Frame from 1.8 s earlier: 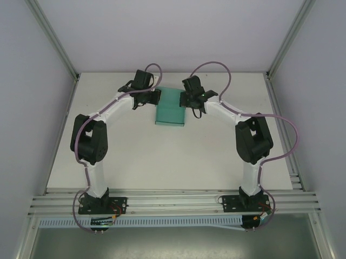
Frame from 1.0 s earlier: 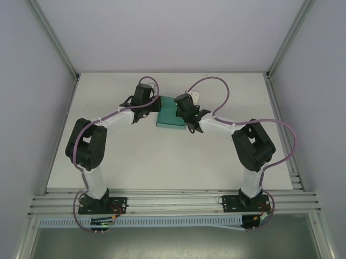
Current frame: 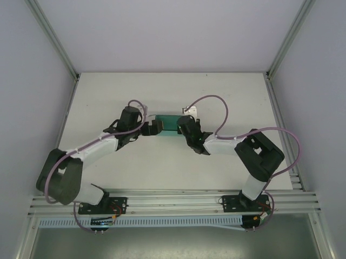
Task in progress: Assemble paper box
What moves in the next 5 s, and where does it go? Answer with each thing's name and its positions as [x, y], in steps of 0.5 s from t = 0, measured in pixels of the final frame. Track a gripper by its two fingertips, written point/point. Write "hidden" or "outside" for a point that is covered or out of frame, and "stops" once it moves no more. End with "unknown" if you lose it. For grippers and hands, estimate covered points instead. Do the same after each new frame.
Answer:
teal paper box: [169, 125] [165, 128] [165, 130] [167, 130] [168, 129] [168, 128] [167, 128] [167, 127] [170, 122] [194, 113] [195, 119]
robot's left gripper: [144, 123]/[160, 122] [138, 109]/[153, 104] [146, 127]/[155, 124] [151, 127]/[156, 124] [153, 125]/[156, 124] [154, 124]/[154, 124] [152, 125]/[152, 125] [153, 124]/[153, 124] [159, 99]/[172, 109] [188, 103]/[192, 125] [183, 106]/[186, 125]
robot's right gripper: [184, 118]/[184, 118] [180, 122]/[180, 122] [178, 129]/[180, 127] [180, 138]/[189, 132] [184, 127]/[202, 121] [177, 122]/[192, 123] [172, 125]/[183, 129] [171, 118]/[174, 120] [178, 113]/[181, 116] [194, 108]/[196, 113] [196, 113]/[199, 119]

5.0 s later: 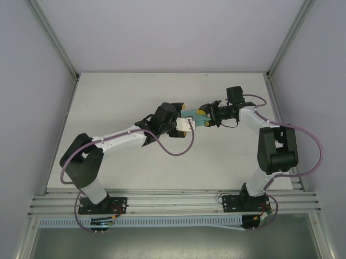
teal paper box: [195, 119] [194, 120] [192, 116] [192, 115] [187, 121] [182, 126] [179, 130] stops
robot's left gripper: [183, 106]/[186, 125] [183, 106]/[186, 125] [181, 107]/[183, 126] [181, 109]/[182, 119] [180, 113]/[181, 121] [171, 125]/[171, 133] stops
robot's right gripper: [196, 112]/[198, 119] [196, 114]/[198, 121] [196, 110]/[198, 118] [196, 108]/[198, 116] [196, 104]/[201, 121] [230, 100]/[243, 109] [216, 111]/[231, 109] [192, 121]/[200, 114] [193, 122]/[195, 120] stops

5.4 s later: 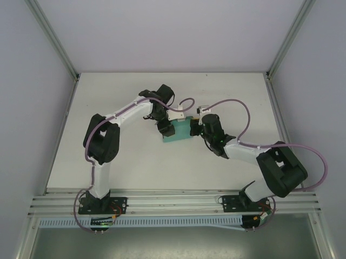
robot's left gripper: [170, 122]/[173, 132] [170, 115]/[175, 128] [157, 119]/[162, 127] [154, 120]/[157, 125] [157, 121]/[157, 121] [159, 120]/[159, 120] [160, 120]/[160, 120] [161, 121]/[161, 121] [161, 121]/[161, 121] [161, 121]/[161, 121] [159, 127]/[159, 127]

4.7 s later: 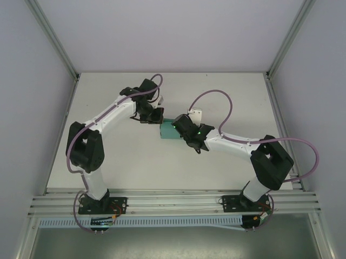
robot's left gripper: [160, 122]/[160, 122] [159, 127]/[159, 127] [161, 125]/[161, 125] [163, 124]/[163, 124] [161, 124]/[165, 125] [158, 117]/[169, 117] [157, 124]/[166, 122] [163, 126]/[165, 125] [163, 126]/[164, 125] [163, 125]/[164, 124] [162, 123]/[164, 122]
robot's right gripper: [189, 126]/[189, 126] [189, 126]/[189, 126] [179, 129]/[192, 126] [189, 109]/[202, 110] [189, 115]/[195, 117] [189, 115]/[193, 116] [189, 116]/[193, 117] [190, 118]/[192, 118] [192, 117]/[193, 118] stops

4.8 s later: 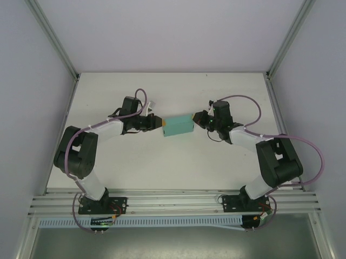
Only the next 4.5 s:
robot's left gripper: [163, 124]/[164, 124] [157, 121]/[165, 119] [139, 107]/[155, 105] [119, 116]/[136, 113] [118, 118]/[136, 114] [115, 116]/[133, 112] [112, 118]/[131, 114] [98, 120]/[118, 118] [97, 120]/[117, 119] [98, 117]/[117, 117]
robot's right gripper: [193, 117]/[193, 117] [191, 117]/[197, 119] [177, 122]/[189, 109] [175, 129]/[174, 113] [175, 130]/[174, 123] [178, 126]/[177, 119] [178, 141]/[179, 123] [219, 120]/[238, 114] [229, 122]/[246, 122] [231, 117]/[248, 118]

